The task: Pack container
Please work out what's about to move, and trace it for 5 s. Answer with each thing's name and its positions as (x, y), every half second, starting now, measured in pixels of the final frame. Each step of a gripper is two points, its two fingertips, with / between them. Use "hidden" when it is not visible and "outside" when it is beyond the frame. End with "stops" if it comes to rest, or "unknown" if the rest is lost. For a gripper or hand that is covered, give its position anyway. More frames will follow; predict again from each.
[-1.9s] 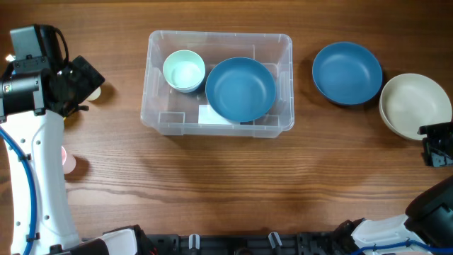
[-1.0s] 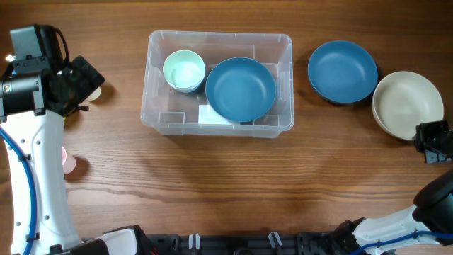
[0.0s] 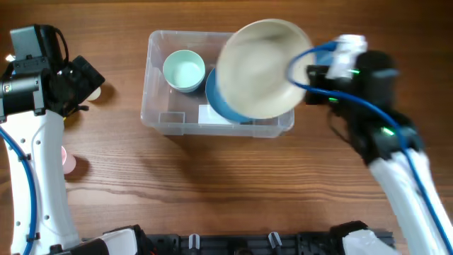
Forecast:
cream bowl: (265, 69) (252, 76) (245, 82) (242, 86) stops
dark blue bowl: (343, 72) (343, 72) (343, 72) (343, 72) (343, 72) (340, 75) (318, 69) (268, 66) (236, 79) (238, 82) (241, 87)
right gripper: (306, 74)/(307, 79) (285, 80)/(287, 84) (301, 79)/(307, 79) (342, 74)/(354, 66) (360, 81)/(373, 76) (356, 87)/(365, 88) (345, 80)/(349, 84) (302, 72)/(305, 77) (266, 75)/(269, 79) (265, 72)/(270, 78) (290, 72)/(294, 48)

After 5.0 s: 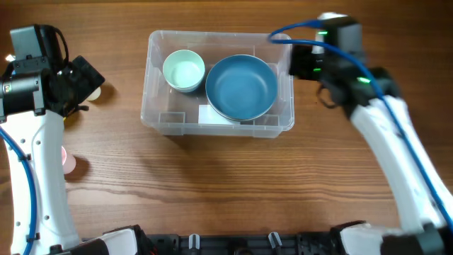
pink cup: (59, 160) (59, 160) (59, 160) (59, 160) (59, 160) (60, 160) (53, 143) hidden hidden (194, 104) (190, 107)
left gripper: (103, 80)/(81, 57) (103, 80)/(81, 57) (104, 91)/(82, 69) (94, 111)/(80, 88) (76, 135)/(76, 112) (61, 155)/(70, 136) (54, 138)/(59, 132) (122, 109)/(125, 104) (196, 96)/(197, 92) (200, 104)/(202, 101) (199, 105)/(204, 98)
right gripper: (290, 72)/(294, 48) (339, 69)/(351, 44) (345, 69)/(359, 43) stops

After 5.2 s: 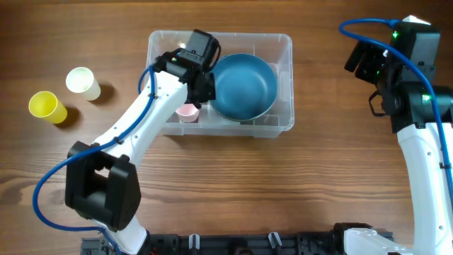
yellow cup: (48, 107) (48, 107) (48, 107) (48, 107) (62, 102) (125, 68) (183, 90) (184, 99) (184, 104) stops
left gripper: (197, 105)/(204, 96) (96, 75)/(76, 58) (67, 99)/(62, 81) (38, 123)/(47, 103) (56, 109)/(57, 105) (116, 81)/(113, 76) (177, 95)/(175, 91) (166, 90)/(161, 80) (138, 70)/(125, 48) (104, 88)/(104, 63) (73, 103)/(85, 79)

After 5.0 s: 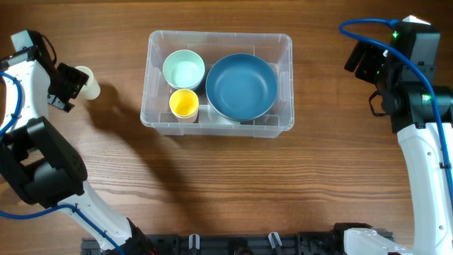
cream cup: (84, 84) (85, 76) (88, 64) (209, 67) (251, 92) (253, 101) (253, 101) (253, 101) (253, 100) (253, 99) (254, 97)
left gripper: (73, 105)/(86, 78) (78, 88)/(82, 78) (83, 76)/(82, 71) (159, 88)/(158, 84) (184, 89)/(183, 84) (225, 86)/(223, 68) (243, 102)/(262, 88) (237, 108)/(255, 96) (239, 107)/(253, 97) (241, 105)/(250, 98) (244, 100)/(249, 96)

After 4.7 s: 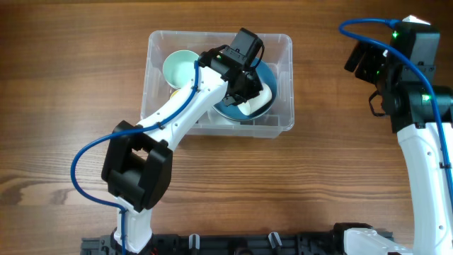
cream cup: (253, 99) (255, 94) (253, 87) hidden hidden hidden (183, 99) stops
left gripper: (242, 103)/(248, 98) (245, 98)/(249, 94) (247, 91)/(251, 88) (207, 88)/(210, 85) (185, 88)/(187, 85) (188, 94)/(192, 89) (187, 92)/(191, 81) (159, 72)/(153, 51) (122, 57)/(103, 34) stops
right gripper: (345, 69)/(359, 43) (345, 69)/(359, 43) (345, 69)/(359, 43) (345, 69)/(359, 43) (345, 69)/(359, 43) (345, 69)/(359, 43) (345, 69)/(359, 43) (345, 69)/(359, 43) (345, 69)/(359, 43) (381, 74)/(397, 59) (422, 106)/(452, 108)

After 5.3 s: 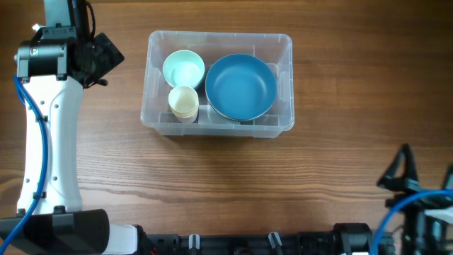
left gripper: (122, 57)/(103, 34) (122, 57)/(103, 34) (122, 57)/(103, 34) (122, 57)/(103, 34) (88, 88)/(73, 72) (31, 139)/(22, 136) outside outside outside (130, 130)/(99, 137) (147, 132)/(107, 135)
right gripper: (406, 145)/(452, 145) (362, 137)/(407, 136) (319, 130)/(360, 127) stops

